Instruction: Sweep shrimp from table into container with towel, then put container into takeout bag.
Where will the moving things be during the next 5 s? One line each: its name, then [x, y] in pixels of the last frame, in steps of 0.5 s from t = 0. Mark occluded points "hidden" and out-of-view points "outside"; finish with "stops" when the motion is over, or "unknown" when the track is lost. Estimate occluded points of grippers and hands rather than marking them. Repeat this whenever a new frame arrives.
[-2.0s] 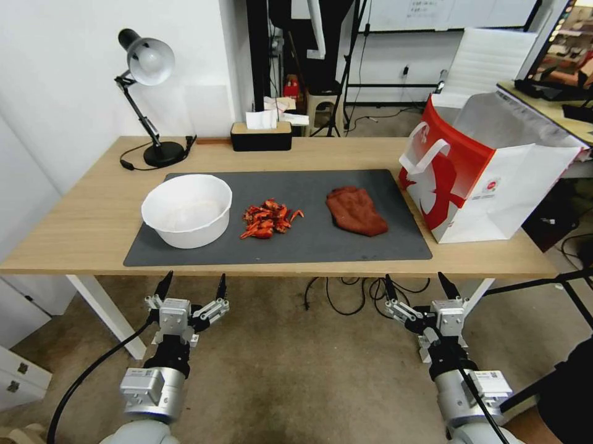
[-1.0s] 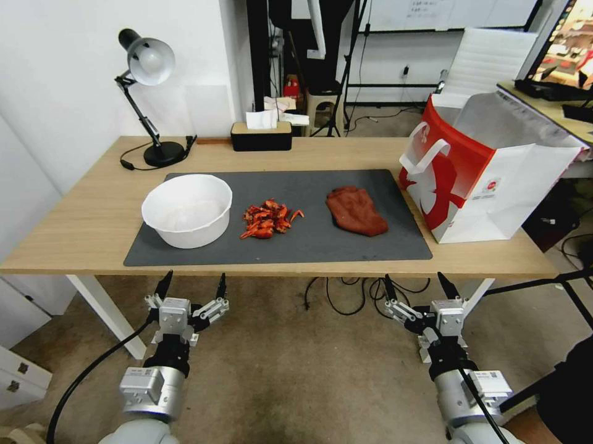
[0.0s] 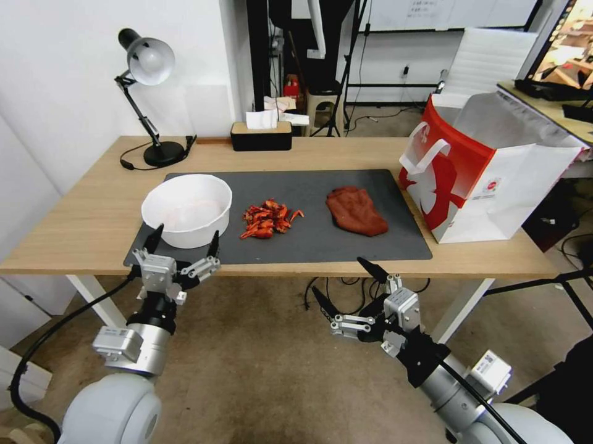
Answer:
robot's left gripper: [186, 237] [191, 252] [189, 257] [180, 245] [169, 208] [175, 231] [171, 231] [175, 231] [184, 233] stops
robot's right gripper: [345, 280] [361, 266] [366, 265] [366, 268] [368, 273] [367, 277] [367, 280] [368, 282] stops

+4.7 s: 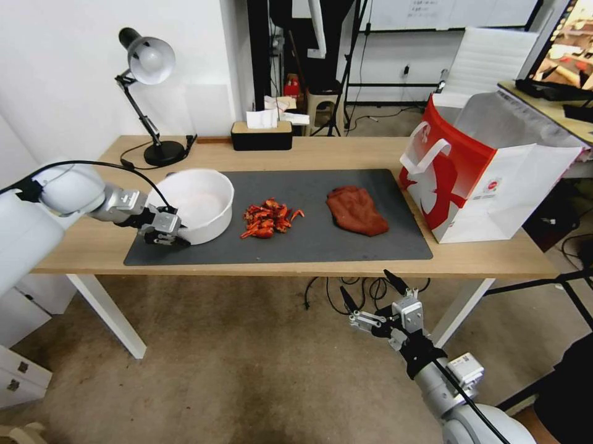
white plastic container: [190, 206] [186, 204] [187, 234] [192, 290] [204, 321] [222, 333] [234, 331] [241, 325] [238, 325] stops
robot's left gripper: [184, 236] [181, 240] [169, 279] [148, 326] [154, 372] [186, 365] [210, 347] [215, 352] [209, 349] [205, 355] [207, 354]
robot's right gripper: [369, 285] [369, 285] [366, 286] [368, 288] [370, 283] [377, 255] [360, 234] [376, 207] [365, 206] [367, 209] [366, 214]

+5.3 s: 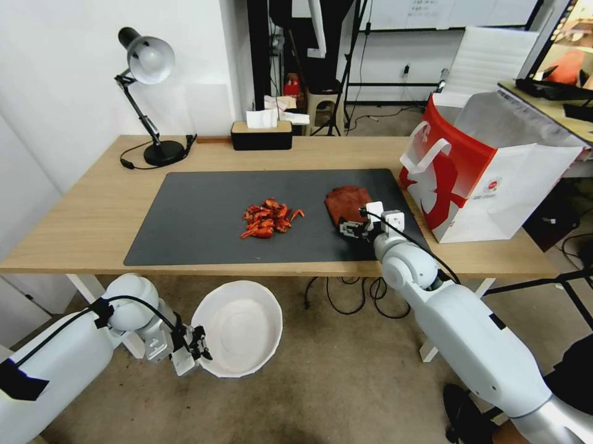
white plastic container: [236, 328] [237, 329] [236, 330] [235, 330] [233, 328] [233, 323] [233, 318] [233, 321] [241, 314] [246, 310] [251, 306]
reddish-brown towel: [353, 210] [352, 209] [352, 206] [351, 203] [327, 172] [309, 188] [308, 197] [297, 203] [296, 210] [295, 217] [290, 224]
pile of red shrimp: [269, 219] [269, 219] [269, 219] [269, 219] [269, 219] [269, 219] [269, 219] [269, 219] [268, 223] [266, 227] [262, 231]
robot's left gripper: [206, 354] [207, 354] [205, 355] [205, 355] [204, 355] [204, 349] [206, 345] [203, 347] [211, 337] [215, 329] [221, 327]
robot's right gripper: [361, 217] [359, 217] [360, 217] [360, 212] [343, 183] [321, 190] [323, 201] [313, 212] [310, 222] [310, 230] [305, 238]

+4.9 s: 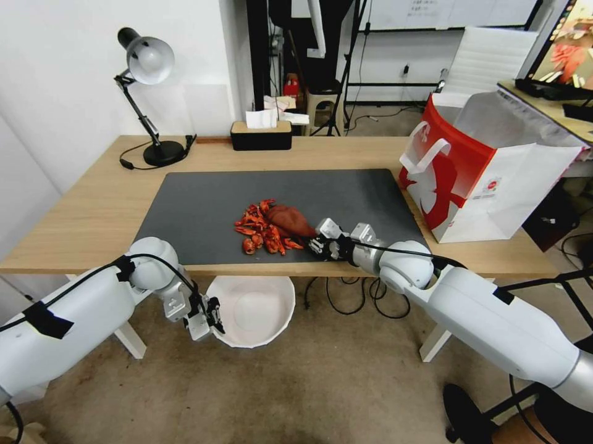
reddish-brown towel: [291, 223] [286, 229] [287, 236] [286, 240] [283, 244] [279, 248] [274, 253] [271, 259] [267, 267] [263, 277] [258, 286]
pile of red shrimp: [263, 230] [259, 235] [259, 239] [257, 242] [255, 246] [252, 253] [249, 261] [248, 266] [247, 271] [247, 273] [247, 276]
robot's right gripper: [306, 237] [303, 243] [305, 252] [305, 261] [302, 261] [298, 267] [295, 269] [290, 273] [288, 279] [285, 290] [281, 299]

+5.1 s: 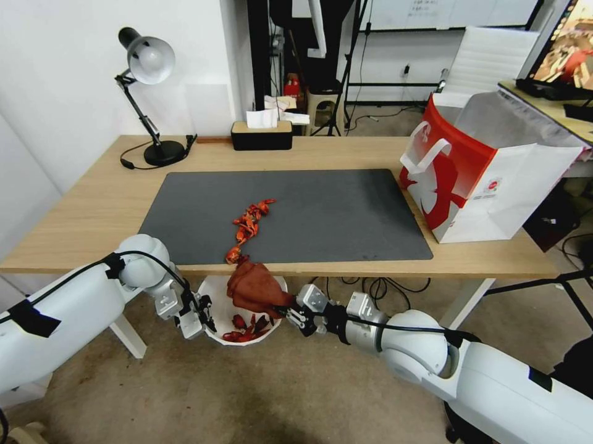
white plastic container: [243, 303] [243, 304] [240, 307] [235, 309] [228, 309] [223, 303] [220, 299] [220, 301] [225, 305] [231, 310] [232, 303]
reddish-brown towel: [257, 289] [257, 296] [250, 277] [261, 208] [280, 185] [278, 194] [258, 204] [242, 219] [236, 229] [231, 239] [240, 249]
pile of red shrimp: [247, 276] [246, 277] [246, 277] [243, 279] [238, 279] [236, 276] [234, 276] [231, 280] [231, 287] [231, 294] [234, 302]
robot's left gripper: [211, 326] [211, 327] [209, 329] [204, 330] [196, 330] [192, 323] [188, 321] [186, 321] [189, 326] [199, 333] [202, 325]
robot's right gripper: [280, 302] [279, 306] [274, 292] [280, 190] [299, 193] [296, 201] [272, 217] [261, 236] [255, 247] [253, 257] [262, 264]

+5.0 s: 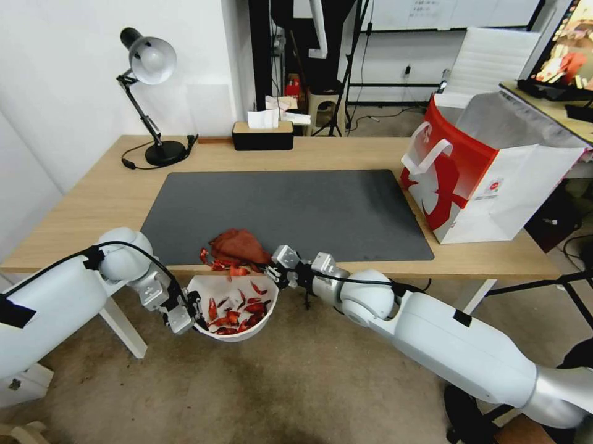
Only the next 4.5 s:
white plastic container: [232, 303] [234, 306] [229, 306] [224, 306] [215, 305] [205, 302] [199, 303] [196, 306] [199, 310] [201, 315]
reddish-brown towel: [240, 249] [247, 270] [244, 255] [241, 239] [226, 233] [208, 230] [196, 263] [190, 266] [252, 240] [313, 214]
pile of red shrimp: [234, 302] [237, 315] [232, 314] [227, 313] [218, 311] [208, 310] [203, 313] [200, 315] [202, 321] [205, 327]
robot's left gripper: [202, 325] [206, 329] [204, 330] [196, 329] [182, 328] [177, 326] [171, 327] [169, 331] [167, 340] [169, 343]
robot's right gripper: [262, 264] [270, 289] [271, 293] [266, 257] [243, 218] [229, 241] [218, 272] [212, 275] [304, 182] [345, 207]

